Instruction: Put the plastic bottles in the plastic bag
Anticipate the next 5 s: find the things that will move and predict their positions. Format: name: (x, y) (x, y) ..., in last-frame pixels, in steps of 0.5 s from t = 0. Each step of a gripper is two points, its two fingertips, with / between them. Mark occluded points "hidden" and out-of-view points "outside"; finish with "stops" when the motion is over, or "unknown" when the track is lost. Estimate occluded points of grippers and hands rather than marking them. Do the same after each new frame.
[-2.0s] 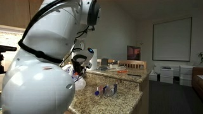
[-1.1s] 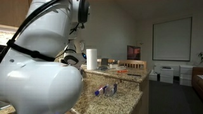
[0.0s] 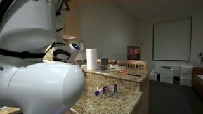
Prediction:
gripper: (62, 78)/(59, 71) (71, 77)/(68, 69) (77, 78)/(73, 71) (80, 80)/(75, 73) (82, 80)/(76, 74) (79, 81)/(74, 76) (79, 81)/(76, 80) (80, 80)/(80, 80) (85, 75)/(85, 75) (88, 69)/(87, 69) (92, 71)/(92, 71)

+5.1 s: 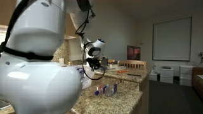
gripper: (93, 71)/(92, 71) (94, 72)/(91, 70) (95, 74)/(90, 71) (99, 73)/(93, 68) (94, 79)/(89, 75) (90, 75)/(86, 73) (90, 75)/(86, 72) (100, 80)/(96, 79) (95, 87)/(89, 86) (96, 85)/(89, 83) (100, 85)/(92, 86)

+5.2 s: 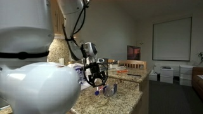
gripper: (104, 85)/(95, 87) (100, 89)/(91, 89) (103, 96)/(94, 94) (102, 94)/(96, 92) (99, 94)/(96, 93) (105, 83)/(101, 82) (103, 78)/(102, 78) (102, 91)/(96, 90) (106, 89)/(97, 88) (103, 91)/(98, 90) (102, 92)/(98, 92)

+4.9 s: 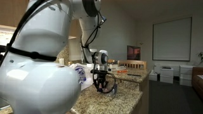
clear bottle with blue cap: (104, 88) (104, 84) (102, 77) (96, 70) (92, 69) (90, 72) (89, 75) (88, 78) (88, 82) stops
gripper: (102, 92)/(98, 92) (103, 89)/(100, 88) (102, 84)/(98, 84) (98, 72)/(93, 73) (98, 75)/(93, 77) (94, 74)/(90, 76) (90, 76)/(87, 77) (89, 80)/(86, 81) (92, 72)/(85, 74) (103, 66)/(93, 68) (108, 76)/(99, 77)

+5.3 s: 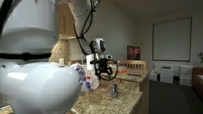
clear bottle with red cap: (112, 91) (112, 91) (112, 91) (112, 91) (112, 91) (112, 91) (112, 90) (112, 89) (108, 80) (104, 71) (94, 65)
gripper: (110, 80)/(100, 80) (111, 80)/(103, 79) (117, 79)/(109, 77) (116, 81)/(108, 78) (123, 81)/(115, 79) (122, 84)/(114, 81) (119, 87)/(111, 84) (118, 88)/(114, 86) (119, 85)/(116, 84) (116, 71)/(113, 69) (101, 59)/(99, 58)

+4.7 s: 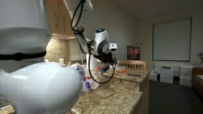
white plastic bag with blue print: (84, 78) (84, 78) (83, 78) (83, 79) (81, 79) stops
clear bottle with blue cap: (88, 83) (88, 83) (88, 83) (88, 83) (87, 84) (84, 85) (85, 84) stops
clear bottle with red cap: (103, 68) (91, 65) (85, 66) (82, 70) (79, 75) (78, 77) (85, 75) (82, 74) (81, 75) stops
gripper: (112, 65)/(110, 64) (99, 59)/(97, 58) (93, 61)/(91, 59) (90, 69)/(88, 67) (81, 73)/(79, 72) (84, 75)/(83, 73) (93, 75)/(91, 73) (89, 72)/(87, 70) (89, 71)/(86, 70) (85, 66)/(82, 65) (86, 66)/(80, 63)

